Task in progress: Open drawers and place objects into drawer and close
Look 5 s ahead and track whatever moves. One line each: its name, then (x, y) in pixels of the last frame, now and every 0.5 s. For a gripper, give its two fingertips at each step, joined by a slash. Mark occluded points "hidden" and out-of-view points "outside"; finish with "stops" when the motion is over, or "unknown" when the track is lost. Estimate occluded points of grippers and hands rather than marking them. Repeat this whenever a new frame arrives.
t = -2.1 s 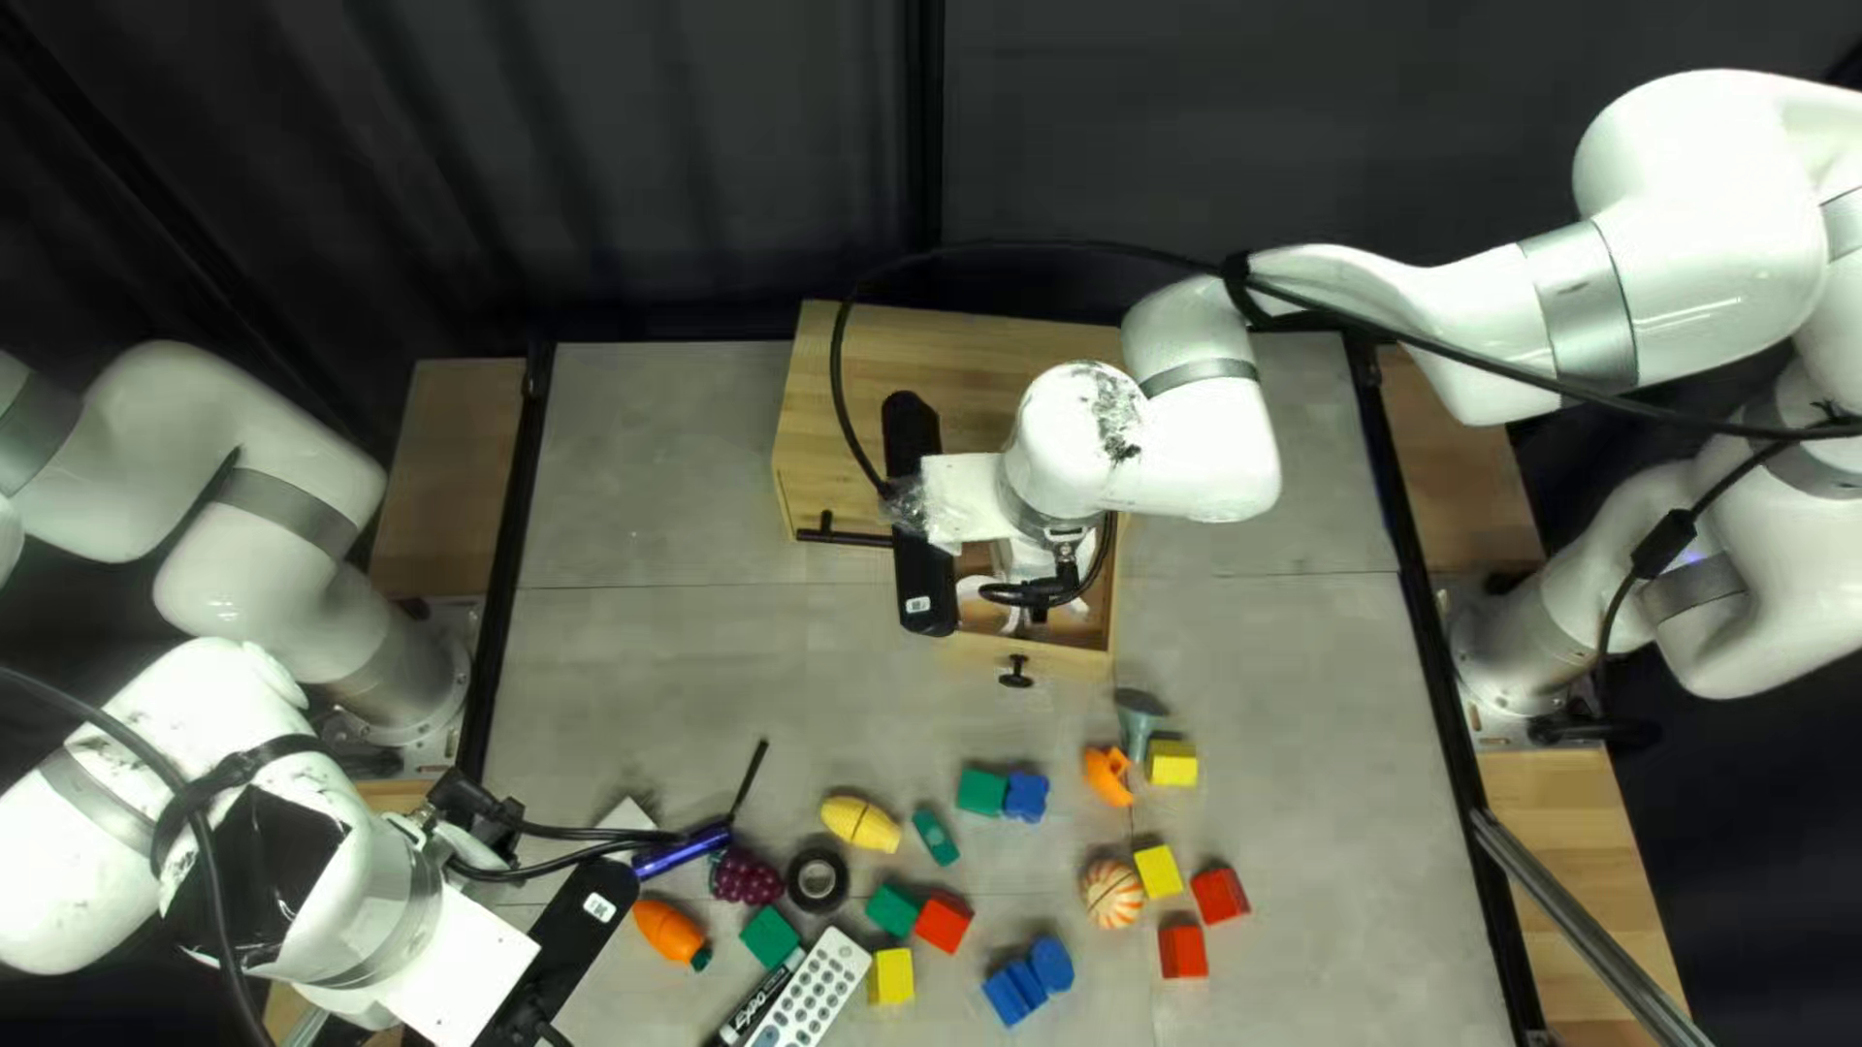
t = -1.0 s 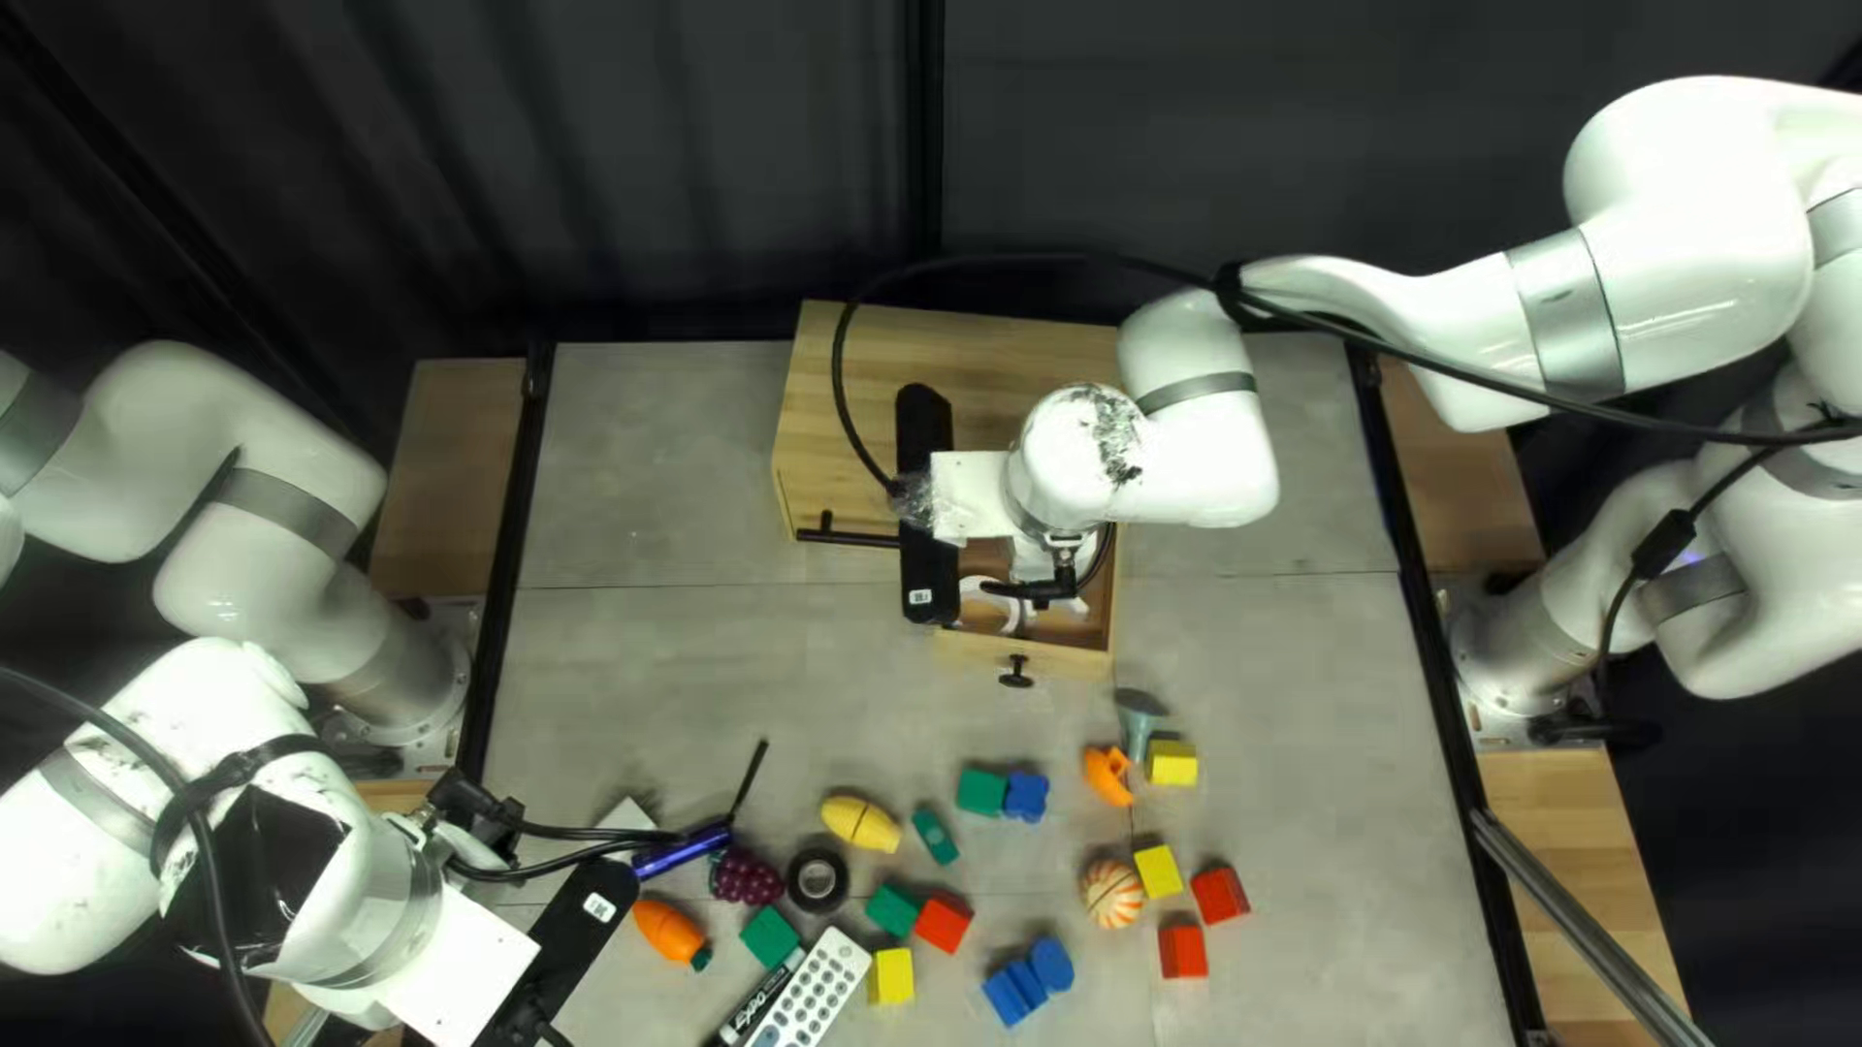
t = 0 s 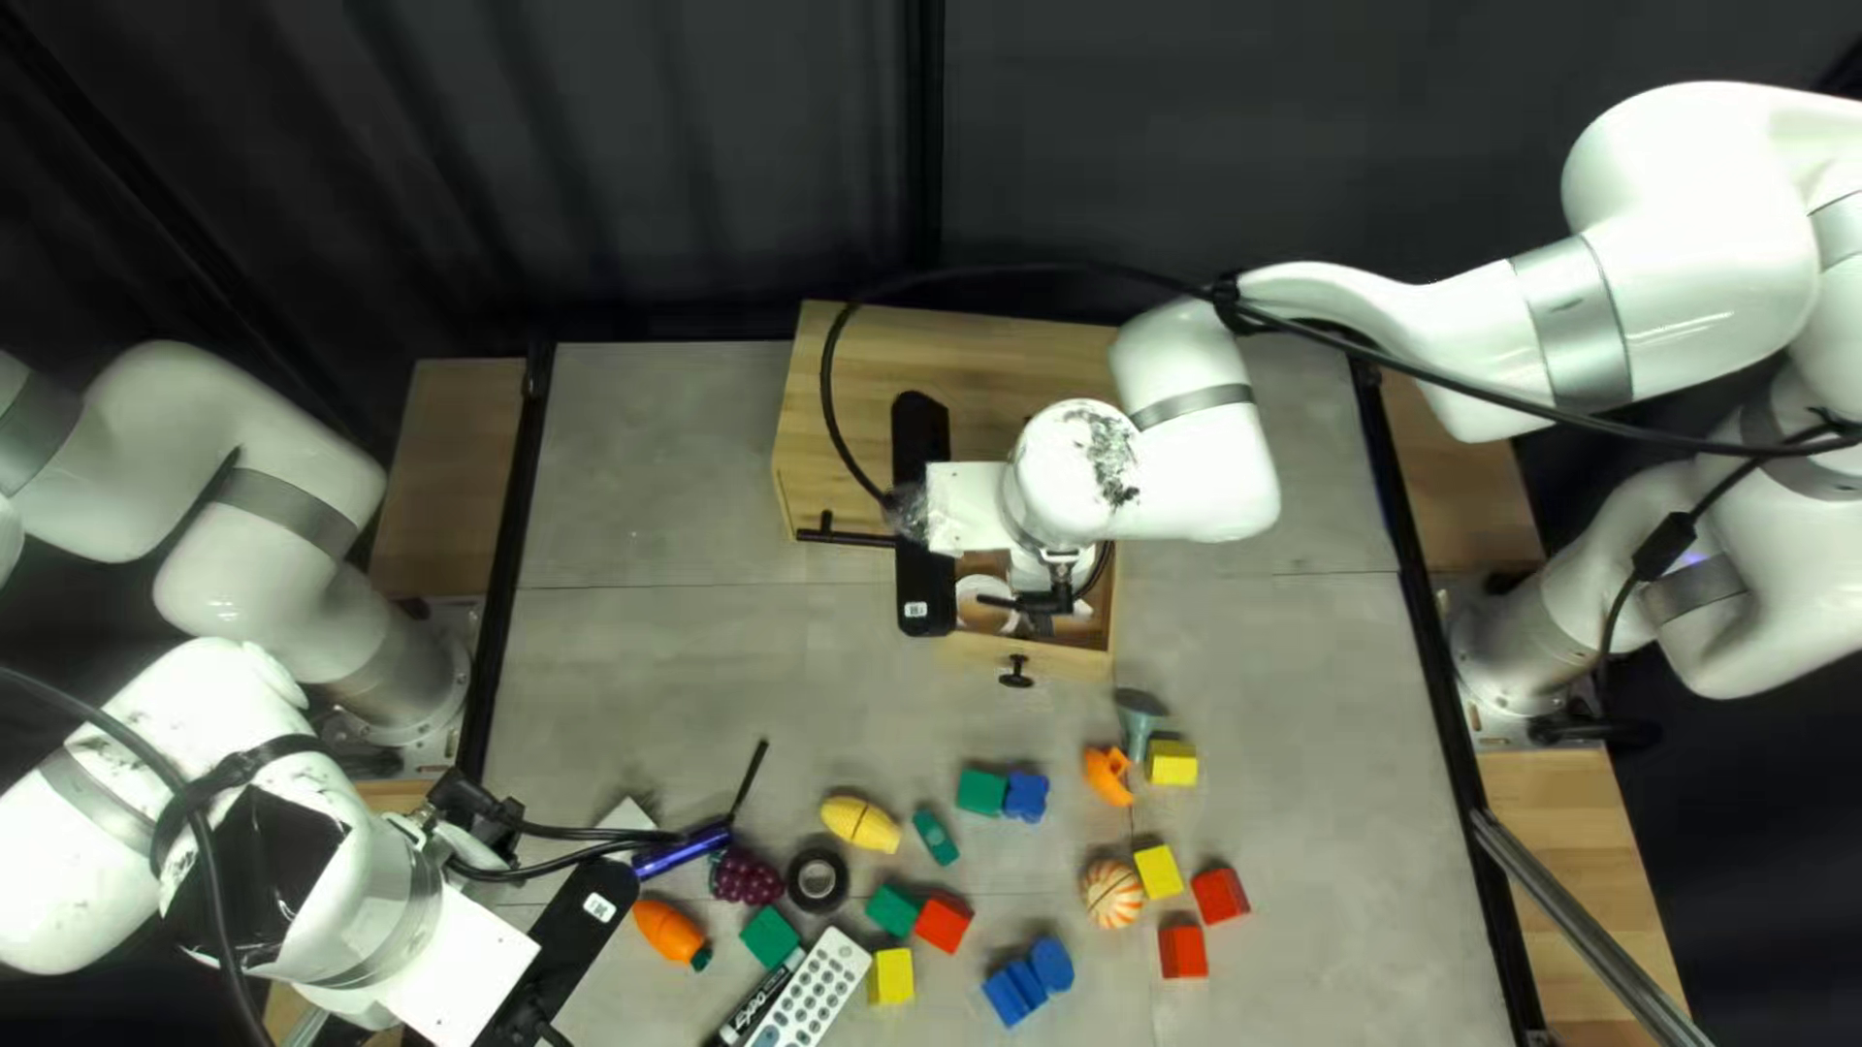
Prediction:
right gripper: (1044, 625)/(1039, 518) (1099, 682)/(1059, 568) (1149, 814)/(1071, 713) (1149, 871)/(1125, 839) (1094, 846)/(1196, 931) (1083, 863)/(1184, 942) (1059, 893)/(1155, 963) (1066, 895)/(1159, 961) (1091, 902)/(1165, 943) (1143, 916)/(1174, 901) (1195, 930)/(1184, 859)

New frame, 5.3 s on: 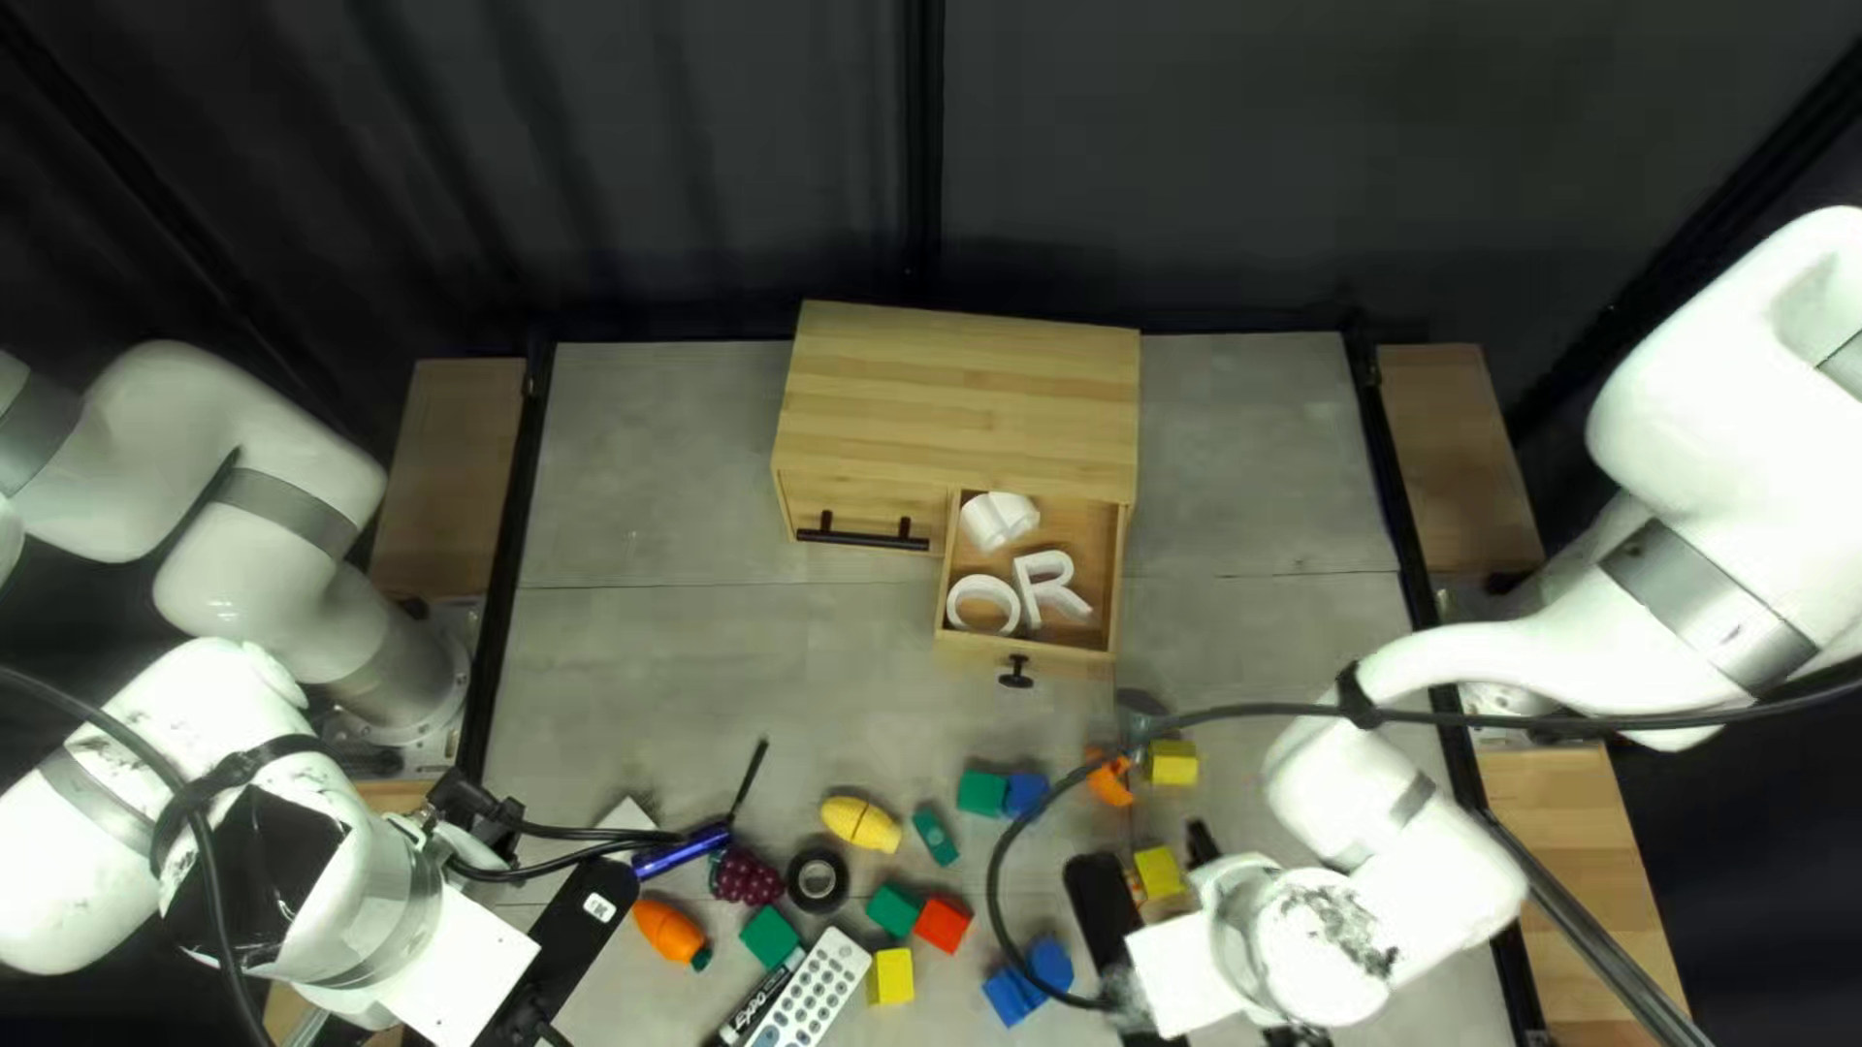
left gripper: (524, 811)/(448, 928) (524, 811)/(448, 928) (524, 811)/(448, 928) (524, 811)/(448, 928) (524, 811)/(448, 928) (524, 811)/(448, 928) (528, 811)/(455, 928) (564, 798)/(501, 914) (601, 797)/(536, 904) (639, 801)/(568, 892) (667, 796)/(588, 874)
right gripper: (1228, 939)/(1190, 832) (1339, 1007)/(1290, 910) (1405, 1045)/(1350, 955) stops

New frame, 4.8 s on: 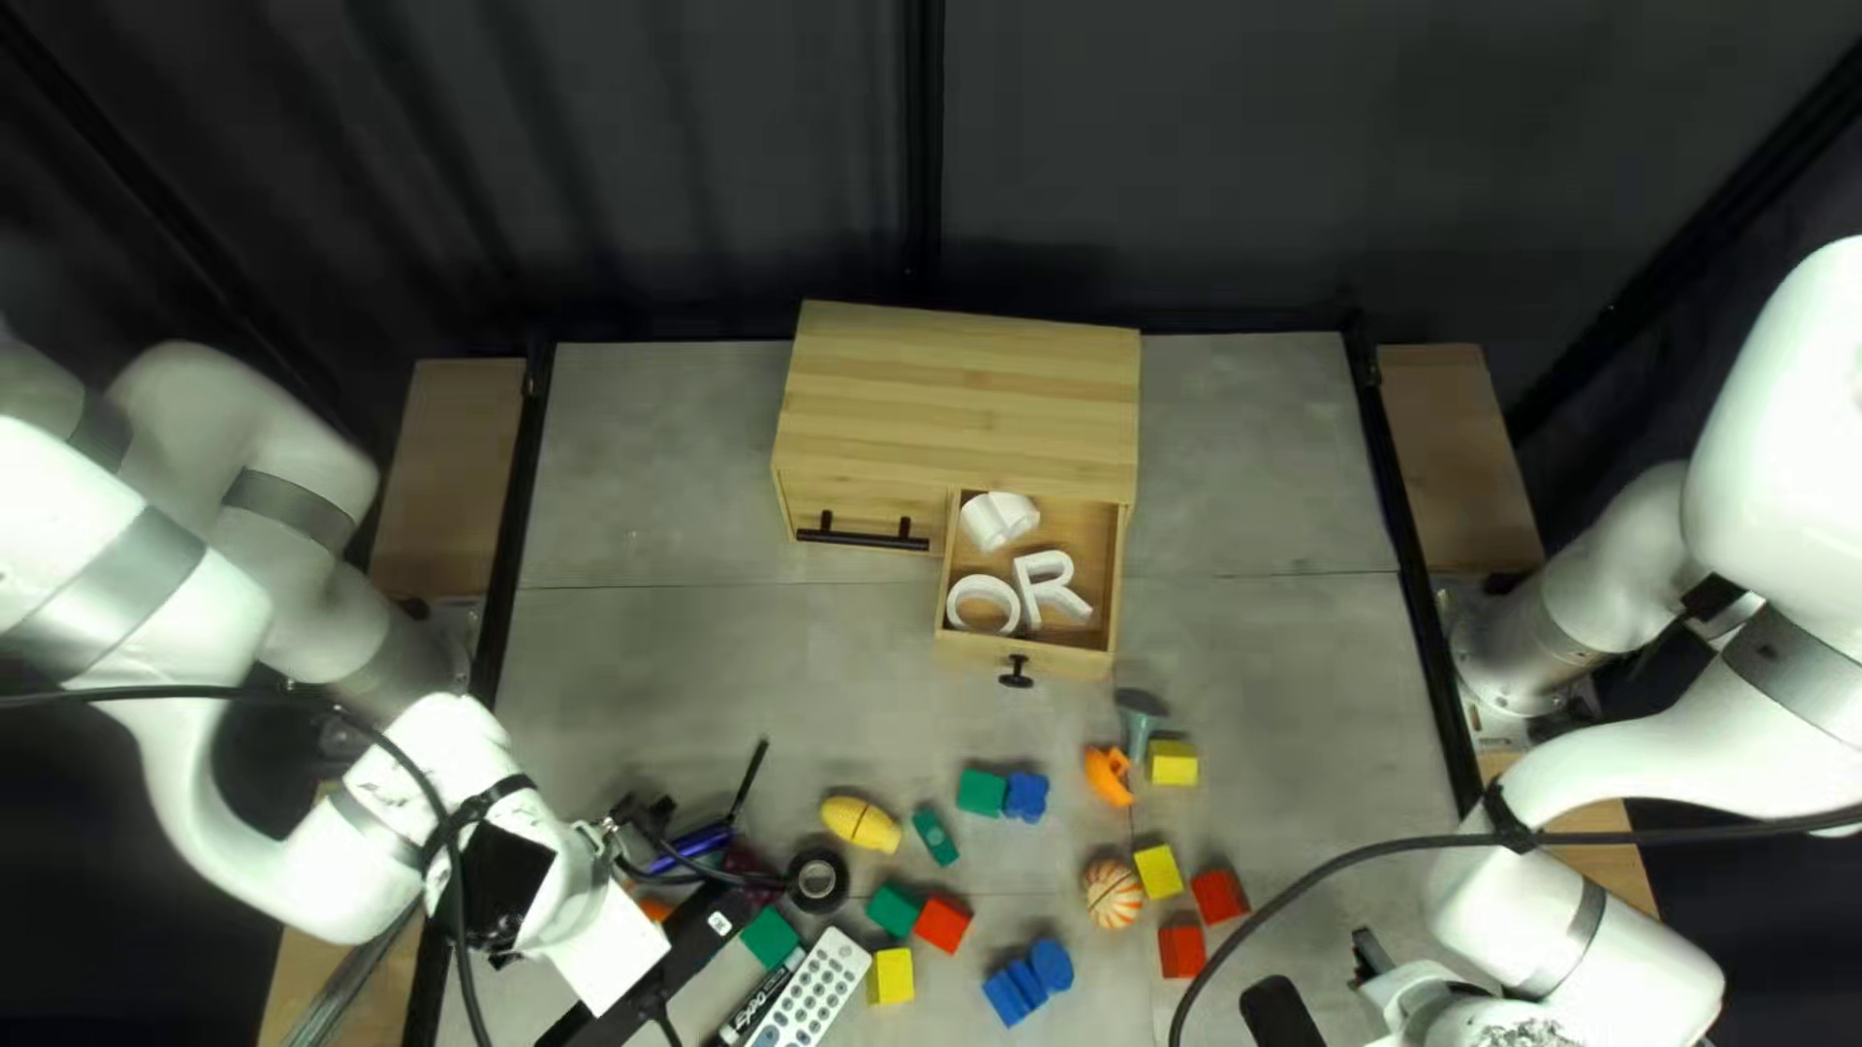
small white block: (623, 823) (623, 823) (623, 823) (622, 821) (620, 817) hidden hidden hidden (1047, 596) stops
left gripper: (666, 803)/(588, 881) (669, 787)/(588, 864) (671, 771)/(588, 847) (660, 776)/(593, 839) (635, 792)/(600, 830) (640, 751)/(605, 789) (766, 628)/(735, 669) (934, 590)/(913, 635) (1024, 574)/(1007, 622) (1057, 569)/(1041, 618) (1068, 566)/(1054, 616)

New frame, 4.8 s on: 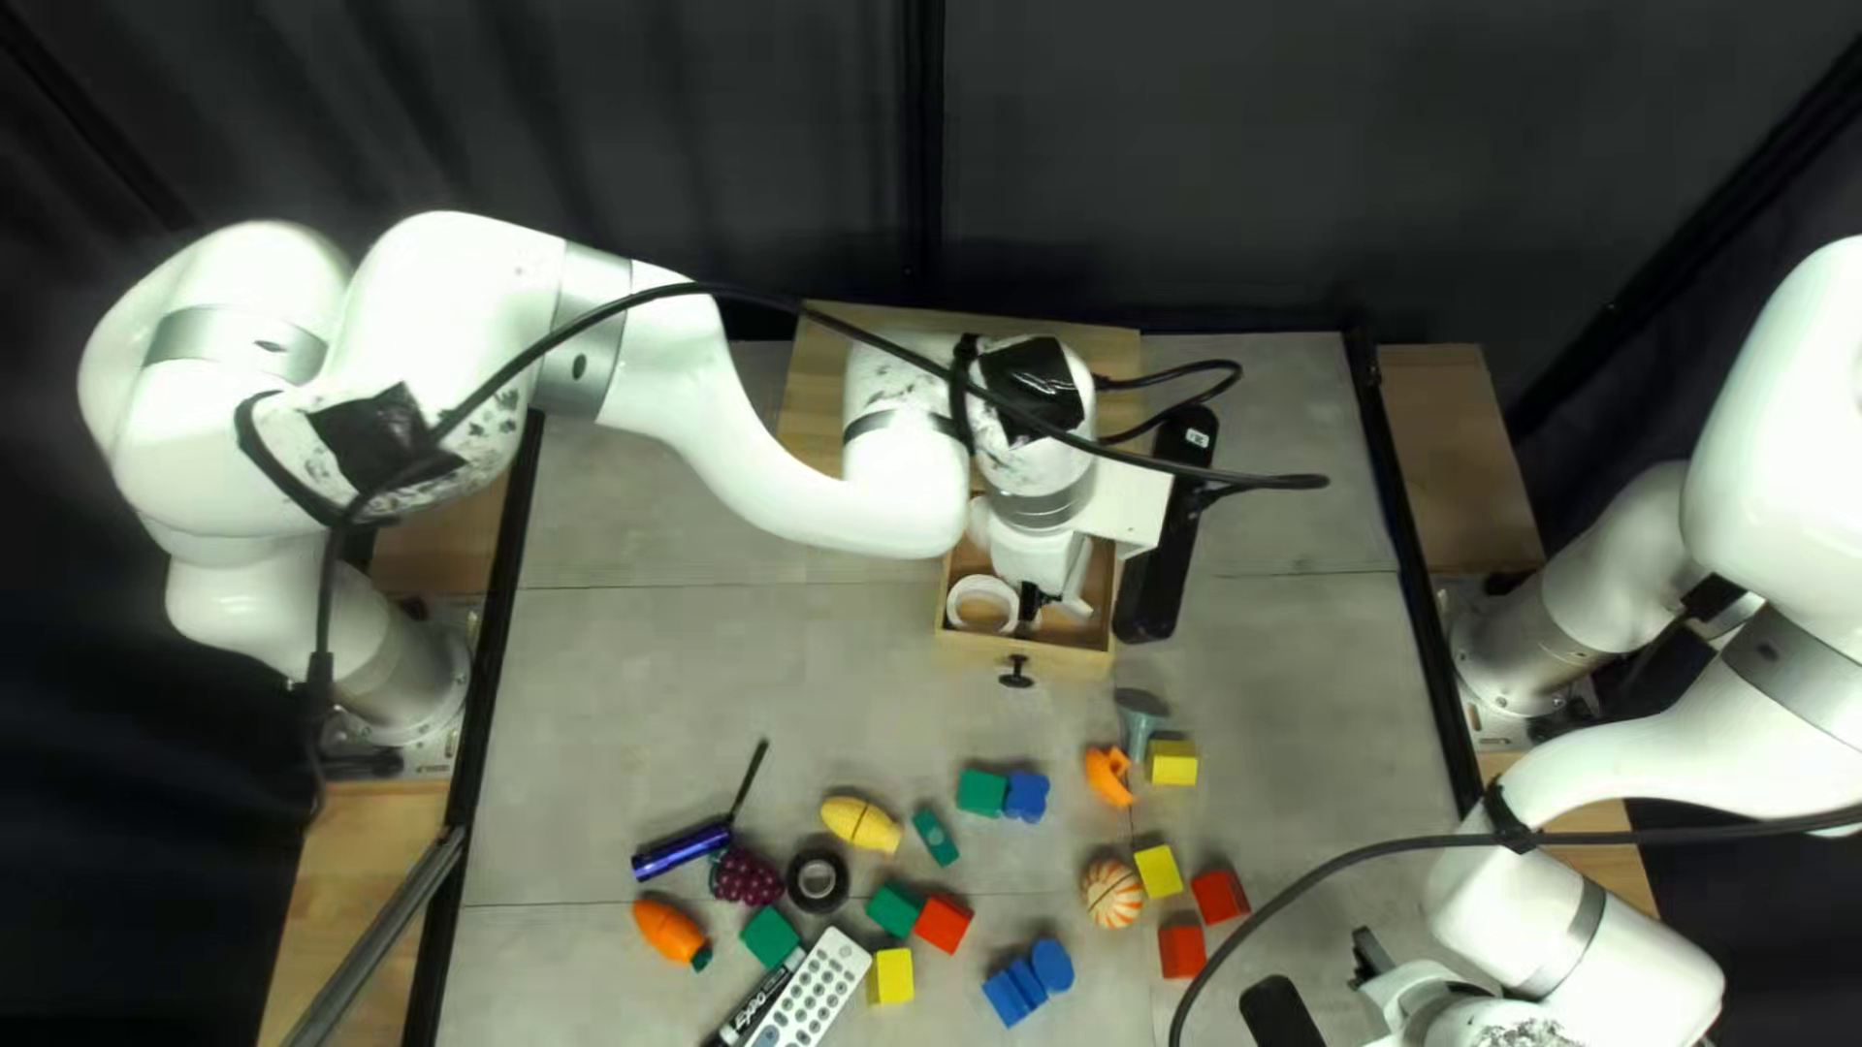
left gripper: (1062, 567)/(1047, 617) (1082, 564)/(1067, 614) (1085, 521)/(1062, 599) (1017, 581)/(973, 673) (949, 641)/(885, 747) (808, 812)/(728, 916) (730, 946)/(640, 1037) (717, 969)/(622, 1045) (700, 980)/(604, 1045) stops

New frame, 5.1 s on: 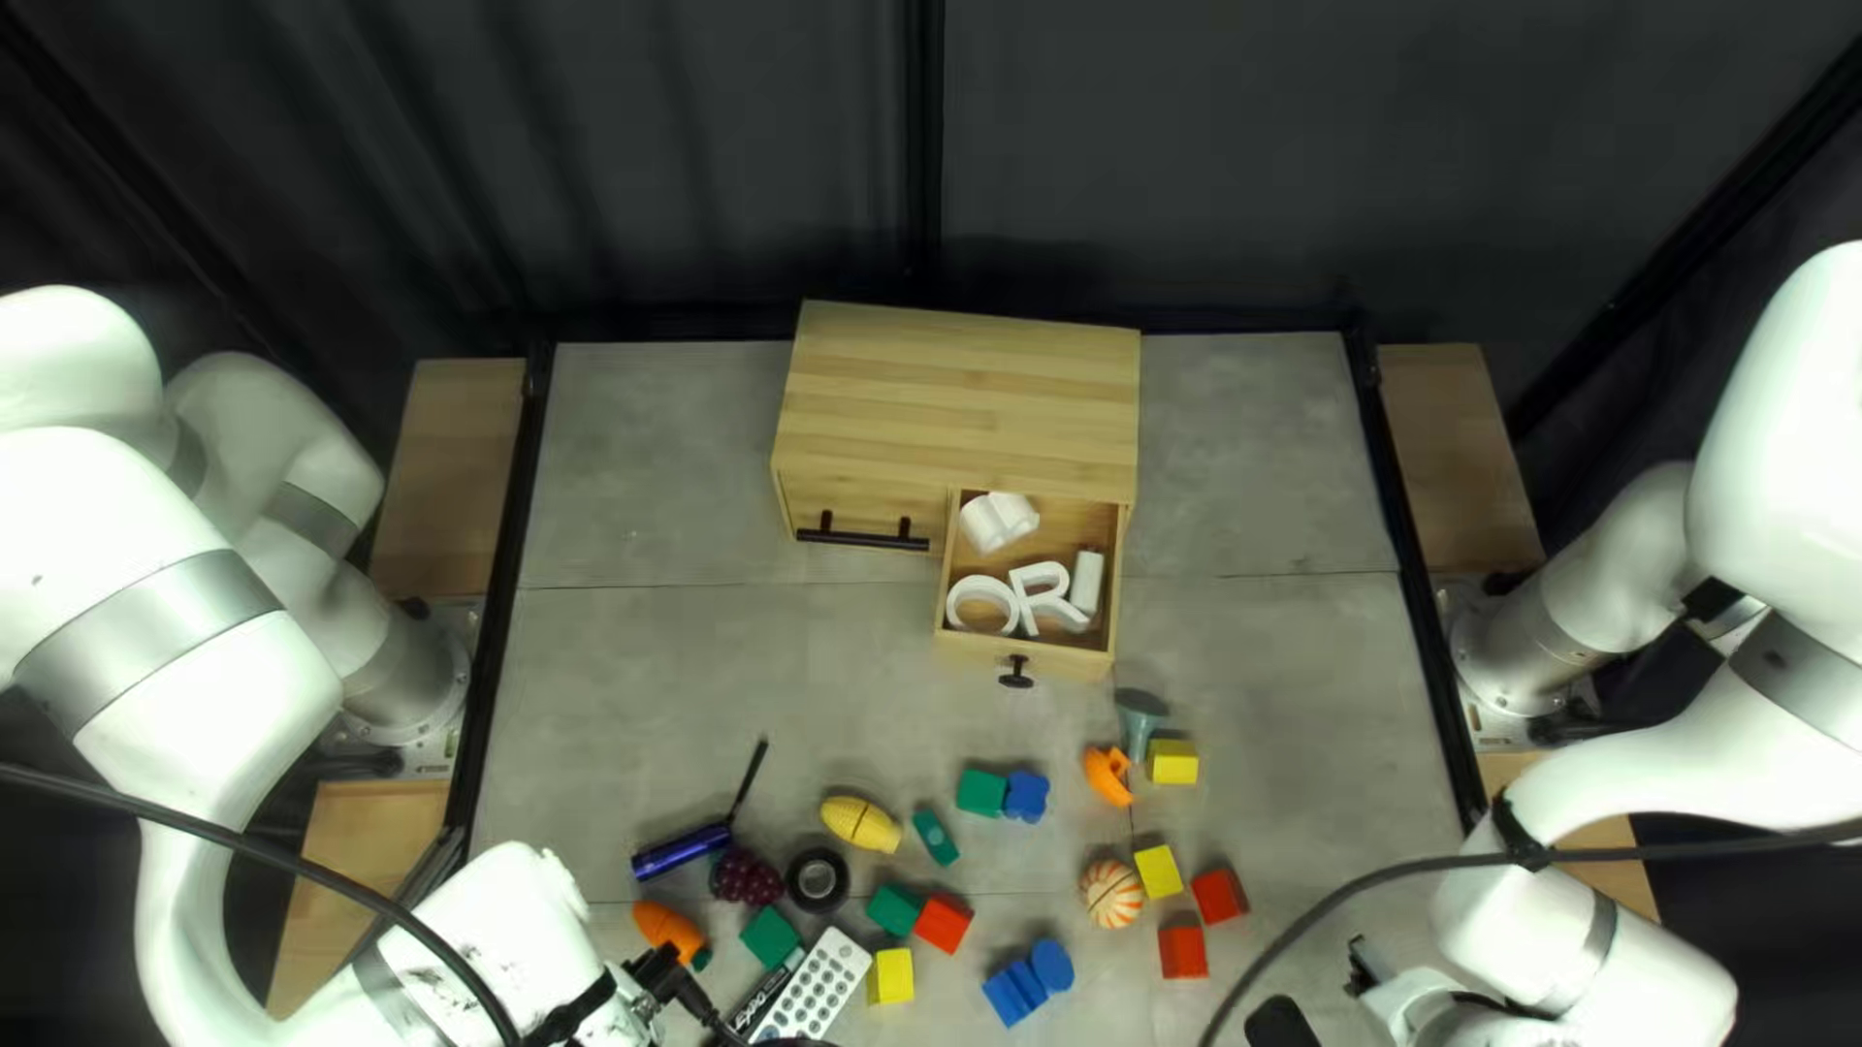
right gripper: (1411, 1045)/(1347, 957) (1419, 1039)/(1327, 954) (1370, 951)/(1251, 905) (1270, 849)/(1145, 831) (1248, 835)/(1125, 819) (1186, 777)/(1065, 769) (1113, 732)/(997, 730) (1076, 724)/(964, 721) (1064, 718)/(954, 715) (1063, 707)/(956, 705) (1064, 693)/(963, 692)

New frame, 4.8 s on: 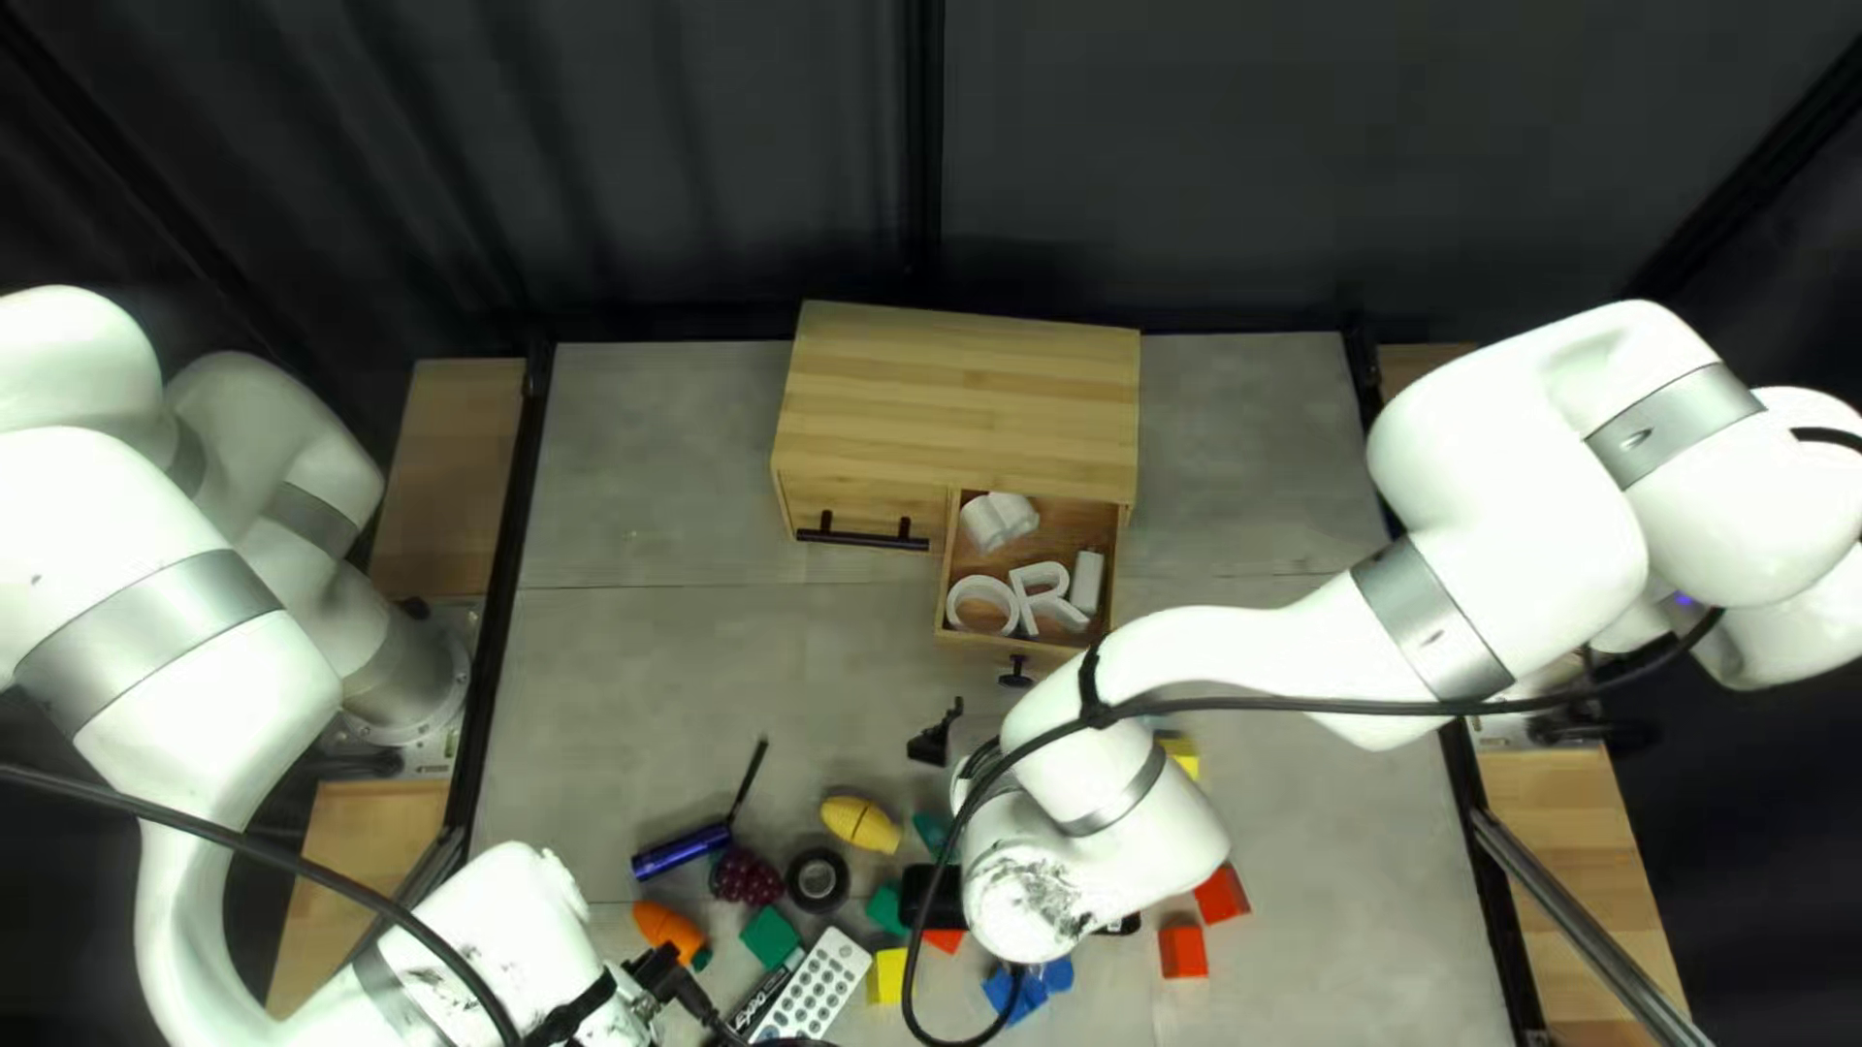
wooden drawer with black knob: (1030, 579) (1030, 579) (1030, 579) (1030, 579) (1033, 578) (1036, 574) (1036, 560) (1038, 530) (1039, 504) (1040, 483) (1042, 471)
white letter R: (1047, 599) (1047, 599) (1047, 599) (1047, 599) (1048, 595) (1053, 589) (1053, 574) (1055, 541) (1056, 511) hidden hidden
small white block: (1088, 582) (1088, 582) (1088, 582) (1088, 581) (1089, 578) (1094, 571) (1094, 553) (1096, 523) hidden hidden hidden
white ring: (983, 605) (983, 605) (983, 605) (984, 605) (987, 605) (992, 600) (992, 582) (994, 550) (995, 518) hidden hidden
right gripper: (1065, 698)/(960, 698) (1062, 686)/(967, 683) (1046, 679)/(983, 678) (1031, 674)/(1000, 674) (1037, 671)/(1007, 671) (1041, 664)/(1012, 664) (1039, 646)/(1010, 646) (1045, 613)/(1016, 613) (1046, 584)/(1017, 584) (1041, 561)/(1012, 561) (1037, 547)/(1008, 547)

